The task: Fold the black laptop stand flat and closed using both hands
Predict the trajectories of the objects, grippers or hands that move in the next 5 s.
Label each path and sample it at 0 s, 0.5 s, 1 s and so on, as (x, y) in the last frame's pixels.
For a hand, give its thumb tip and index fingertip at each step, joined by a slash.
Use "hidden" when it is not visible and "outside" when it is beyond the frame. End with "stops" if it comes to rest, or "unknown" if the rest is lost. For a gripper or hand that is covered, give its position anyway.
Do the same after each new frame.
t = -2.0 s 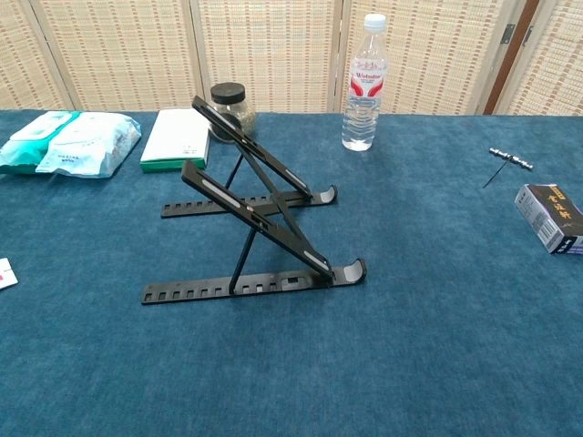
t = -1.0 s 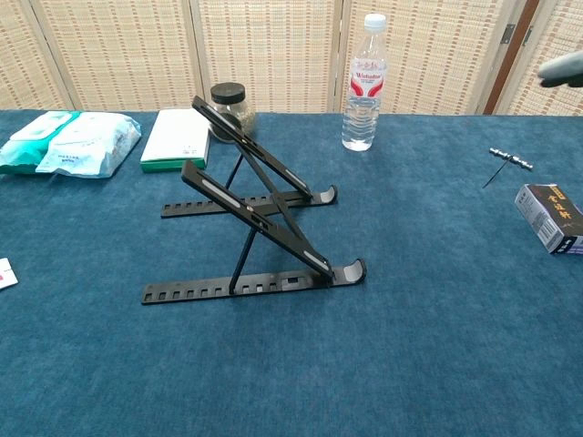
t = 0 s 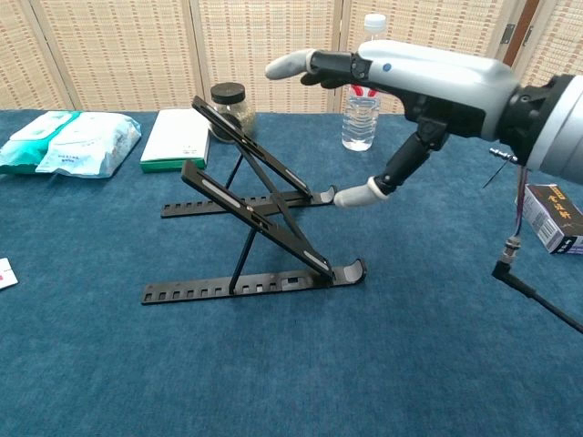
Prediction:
black folding laptop stand: (256, 215) (256, 215) (255, 214) (263, 207) (290, 194) (317, 188) (318, 192) (318, 192) (318, 192) (318, 192) (323, 193)
right robot hand: (336, 200)/(268, 73) (270, 211)/(205, 85) (228, 212)/(173, 92) (233, 187)/(187, 84) (307, 151)/(271, 54) (384, 138)/(357, 37) (389, 135)/(357, 25) (337, 157)/(282, 33) (308, 249)/(241, 152) (303, 285)/(251, 207) (316, 297)/(268, 224)

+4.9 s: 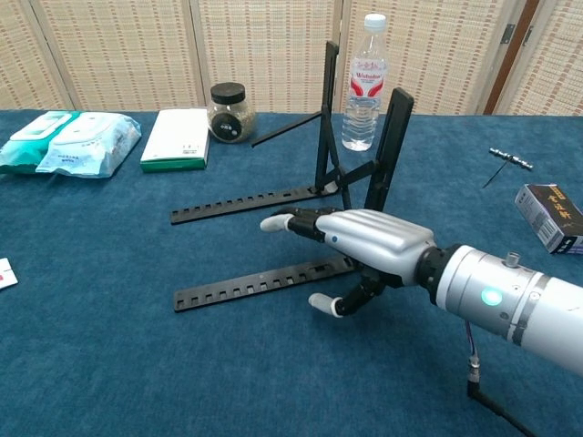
black folding laptop stand: (320, 192) (337, 195) (363, 195) (374, 193) (380, 192) stops
right robot hand: (311, 300)/(262, 226) (335, 286)/(289, 215) (380, 261)/(331, 194) (406, 244)/(357, 178) (401, 240)/(348, 172) (329, 230)/(278, 158) (278, 219)/(240, 154) (291, 225)/(263, 169) (295, 220)/(272, 165) (281, 212)/(249, 147) (340, 148)/(296, 37)

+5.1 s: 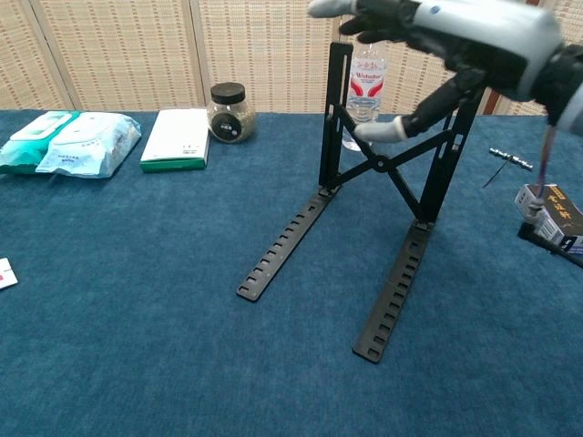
black folding laptop stand: (380, 192) (380, 192) (378, 193) (367, 204) (344, 239) (335, 253) (335, 253) (335, 253) (330, 252) (318, 251) (302, 251)
left robot hand: outside outside outside outside outside outside (22, 194)/(82, 86) (102, 197)/(156, 103) (142, 205)/(190, 117) (166, 224)/(211, 140) (178, 241)/(221, 160)
right robot hand: (356, 132)/(310, 10) (486, 113)/(464, 3) (505, 141)/(473, 23) (485, 182)/(433, 56) (498, 233)/(418, 92) (505, 242)/(420, 123) (468, 229)/(394, 146) (427, 230)/(364, 158) (411, 234)/(350, 166) (394, 231)/(334, 163) (378, 229)/(319, 161)

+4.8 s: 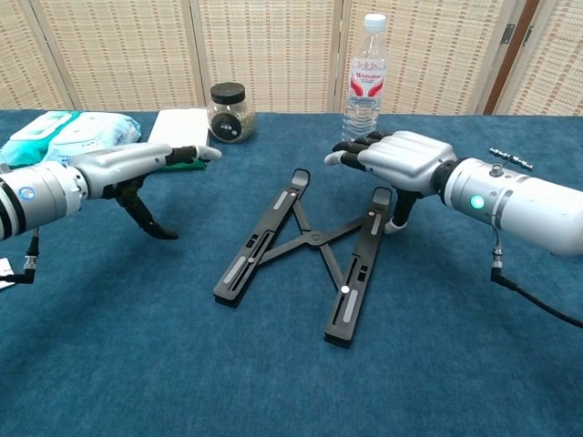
black folding laptop stand: (310, 250) (291, 252) (273, 254) (263, 261) (257, 270) (254, 276) (261, 286) (264, 290) stops
left robot hand: (176, 237)/(220, 156) (181, 246)/(222, 166) (187, 256)/(226, 176) (197, 262)/(236, 181) (204, 265)/(244, 184) (211, 270)/(254, 188) (222, 278)/(270, 195) (202, 263)/(249, 180) (136, 229)/(176, 143) (83, 214)/(117, 125) (69, 214)/(99, 124)
right robot hand: (385, 229)/(326, 161) (366, 229)/(308, 160) (348, 229)/(291, 158) (335, 230)/(279, 158) (321, 232)/(266, 156) (304, 229)/(251, 151) (292, 233)/(239, 154) (295, 231)/(238, 149) (317, 245)/(232, 168) (333, 288)/(219, 238) (321, 312)/(206, 283)

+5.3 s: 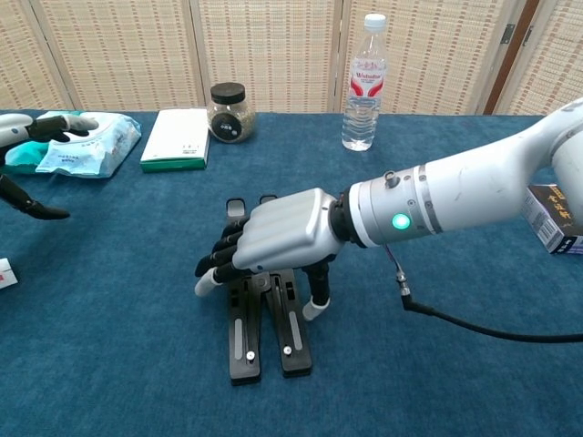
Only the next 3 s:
black folding laptop stand: (264, 290) (251, 286) (250, 283) stops
left robot hand: (67, 215)/(97, 125) (70, 216)/(99, 126) (72, 218)/(101, 127) (70, 214)/(101, 122) (53, 197)/(85, 100) outside outside
right robot hand: (306, 316)/(198, 291) (288, 310)/(193, 288) (278, 301)/(195, 282) (292, 277)/(215, 250) (379, 189)/(308, 122) outside outside

